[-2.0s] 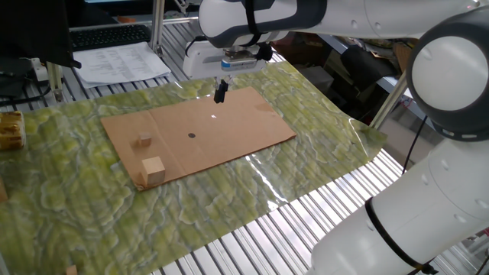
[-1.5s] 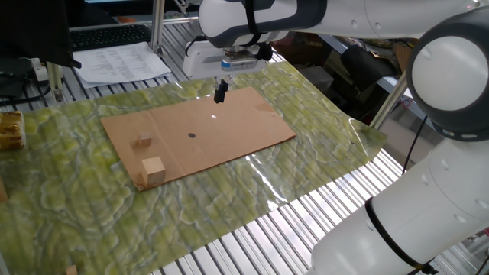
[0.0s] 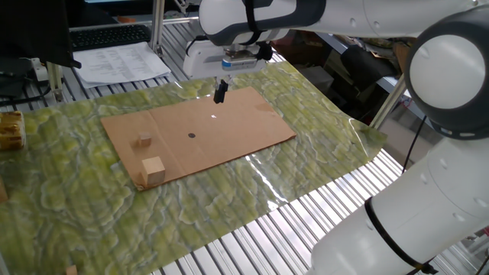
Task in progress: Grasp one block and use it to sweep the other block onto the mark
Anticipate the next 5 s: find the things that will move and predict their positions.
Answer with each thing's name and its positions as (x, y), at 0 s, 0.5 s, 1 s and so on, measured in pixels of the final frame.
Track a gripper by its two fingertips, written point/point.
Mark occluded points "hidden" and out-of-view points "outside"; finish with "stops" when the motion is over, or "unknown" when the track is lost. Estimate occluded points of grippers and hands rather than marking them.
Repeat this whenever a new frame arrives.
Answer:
gripper: (219, 102)/(219, 102) (218, 104)/(218, 104) (217, 104)/(217, 104) (215, 103)/(215, 103) (212, 105)/(212, 105) (205, 110)/(205, 110) (207, 111)/(207, 111) (206, 110)/(206, 110) (207, 111)/(207, 111) (206, 111)/(206, 111) (195, 112)/(195, 112)

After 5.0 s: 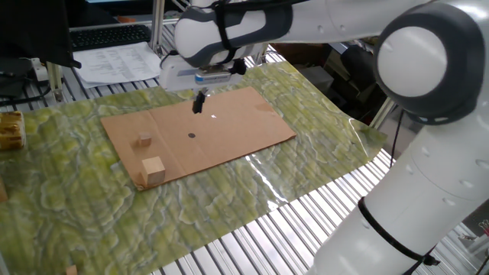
gripper: (199, 111)/(199, 111) (185, 116)/(185, 116) (182, 119)/(182, 119) (182, 119)/(182, 119) (171, 122)/(171, 122) (153, 133)/(153, 133) (153, 138)/(153, 138) (154, 139)/(154, 139) (153, 142)/(153, 142) (152, 147)/(152, 147) (152, 148)/(152, 148)

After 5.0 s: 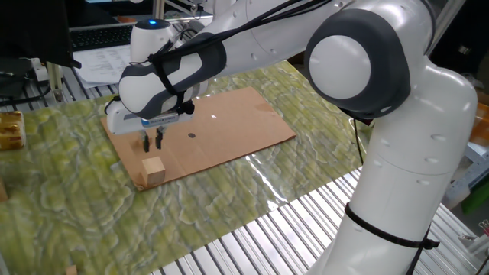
gripper: (152, 148)/(152, 148) (152, 148)/(152, 148) (152, 148)/(152, 148) (166, 153)/(136, 162) (166, 163)/(136, 172) stops

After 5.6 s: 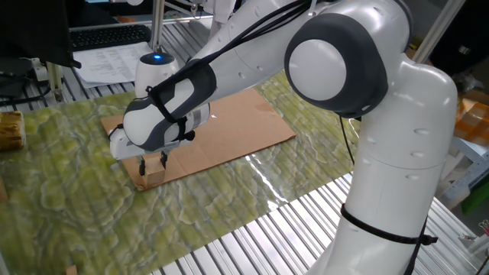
large wooden block: (154, 170) (150, 163) (139, 151) (126, 136) (120, 128) (117, 126) (120, 127) stops
gripper: (162, 168)/(143, 173) (157, 163)/(141, 168) (144, 147)/(126, 151) (133, 133)/(116, 136) (128, 127)/(111, 129) (125, 125)/(108, 128) (127, 126)/(111, 128) stops

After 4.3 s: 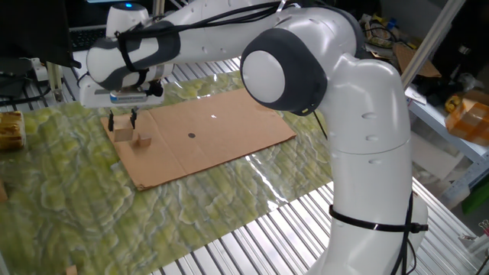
large wooden block: (123, 128) (120, 130) (122, 131) (124, 132) (130, 131) (136, 129) (139, 128) (135, 129) (141, 133) (147, 129) (148, 128)
small wooden block: (144, 140) (144, 140) (144, 140) (144, 140) (146, 140) (149, 139) (151, 139) (151, 139) (154, 138) (159, 137) (162, 137)
gripper: (130, 127)/(114, 129) (127, 129)/(111, 130) (129, 130)/(112, 131) (131, 131)/(115, 134) (135, 131)/(119, 133) (142, 128)/(126, 131) (146, 124)/(131, 129) (142, 128)/(126, 130) (146, 132)/(131, 134) (154, 127)/(139, 131) (155, 125)/(141, 129)

